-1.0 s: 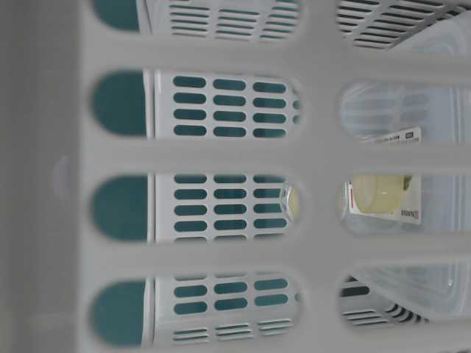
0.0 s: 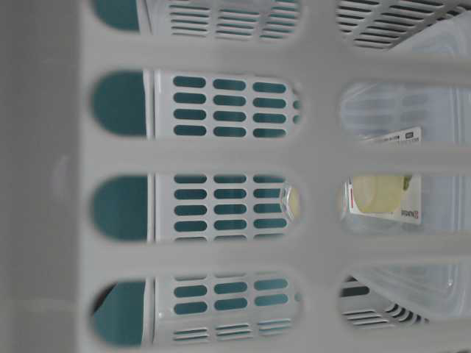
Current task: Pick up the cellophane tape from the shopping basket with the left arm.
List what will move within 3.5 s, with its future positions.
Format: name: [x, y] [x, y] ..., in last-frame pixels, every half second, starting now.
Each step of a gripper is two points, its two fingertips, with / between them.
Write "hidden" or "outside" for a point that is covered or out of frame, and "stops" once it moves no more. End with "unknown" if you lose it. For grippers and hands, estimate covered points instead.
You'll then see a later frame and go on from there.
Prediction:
yellowish cellophane tape roll: [378, 188] [378, 188] [378, 188] [315, 182] [235, 173] [156, 165] [121, 172] [87, 179]
black robot gripper: [118, 278]/[110, 256] [223, 228]/[219, 211] [352, 188]/[320, 227] [316, 180]/[287, 214] [236, 179]/[220, 188] [156, 178]/[153, 163] [119, 185]/[116, 170] [81, 191]/[78, 177]

